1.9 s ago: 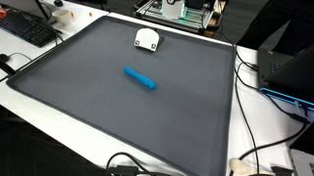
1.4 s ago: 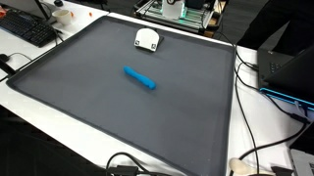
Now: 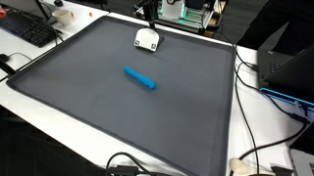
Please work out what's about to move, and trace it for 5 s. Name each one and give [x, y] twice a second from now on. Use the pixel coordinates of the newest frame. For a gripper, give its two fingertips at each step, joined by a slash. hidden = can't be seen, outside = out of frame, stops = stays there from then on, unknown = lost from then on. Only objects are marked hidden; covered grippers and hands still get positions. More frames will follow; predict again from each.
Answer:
white dough scraper: [147, 40] [147, 40] [147, 40] [147, 40] [147, 40] [146, 38] [143, 33] [140, 27] [140, 25] [149, 32] [151, 38]
gripper: [156, 20]/[153, 29] [154, 27]/[150, 35] [153, 32]/[148, 40] [150, 34]/[146, 42] [149, 38]/[146, 42] [147, 40]/[147, 41] [146, 40]/[146, 40] [140, 34]/[140, 34] [140, 27]/[140, 27] [150, 36]/[151, 37] [152, 48]/[153, 48]

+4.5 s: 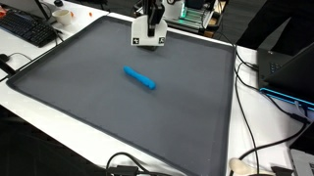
white dough scraper: [149, 31] [151, 38] [153, 44] [155, 52] [156, 62] [152, 70] [149, 76] [146, 79] [147, 81] stops
gripper: [150, 35]/[150, 36] [152, 47]/[153, 48] [152, 48]/[152, 48] [157, 54]/[157, 54] [157, 62]/[158, 62] [153, 70]/[154, 70] [150, 75]/[151, 75] [149, 77]/[150, 77] stops

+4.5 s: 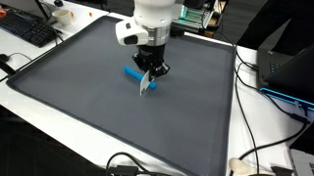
white dough scraper: [147, 82] [147, 81] [148, 81] [148, 80] [147, 78] [144, 75] [141, 72] [138, 71] [138, 72] [136, 75] [136, 76]
gripper: [149, 79]/[150, 80] [149, 79]/[150, 80] [149, 79]/[150, 79] [150, 77]/[151, 78] [149, 75]/[150, 75] [146, 72]/[147, 72] [143, 69]/[144, 69] [140, 68]/[141, 69] [140, 69]/[141, 70] [139, 72]/[140, 72] [138, 73]/[139, 73]

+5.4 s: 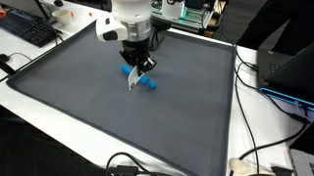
white dough scraper: [136, 77] [135, 78] [135, 78] [137, 77] [139, 75] [140, 73] [141, 69] [137, 66] [134, 64] [133, 66] [131, 69]
gripper: [138, 74]/[139, 74] [138, 75]/[139, 75] [139, 75]/[140, 76] [140, 74]/[140, 75] [141, 73]/[142, 73] [143, 70]/[144, 71] [143, 67]/[144, 68] [139, 63]/[139, 63] [135, 62]/[136, 63] [135, 64]/[136, 65] [133, 67]/[134, 67]

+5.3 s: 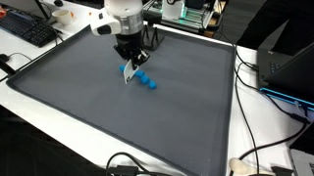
white dough scraper: [132, 70] [131, 72] [132, 72] [135, 68] [134, 65] [132, 63] [129, 60] [127, 62] [126, 65] [126, 67] [126, 69]
gripper: [133, 68]/[134, 68] [134, 69]/[134, 69] [134, 69]/[135, 69] [137, 66]/[138, 66] [139, 64]/[139, 64] [138, 60]/[138, 60] [132, 58]/[133, 58] [129, 60]/[130, 61] [128, 63]/[129, 64] [127, 65]/[128, 66] [127, 66]/[128, 67]

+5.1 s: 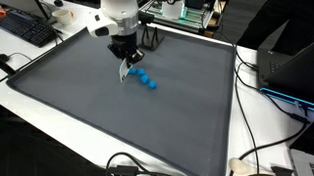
white dough scraper: [126, 69] [125, 69] [126, 68] [127, 64] [128, 57] [130, 44] [138, 33] [144, 28] [147, 28] [148, 31] [148, 32]
gripper: [128, 66]/[128, 67] [128, 67]/[129, 67] [128, 67]/[129, 67] [129, 62]/[130, 62] [130, 57]/[130, 57] [131, 45]/[132, 45] [140, 35]/[140, 36] [145, 30]/[145, 30] [149, 31]/[149, 32] [149, 34]/[149, 35] [148, 35]/[148, 35]

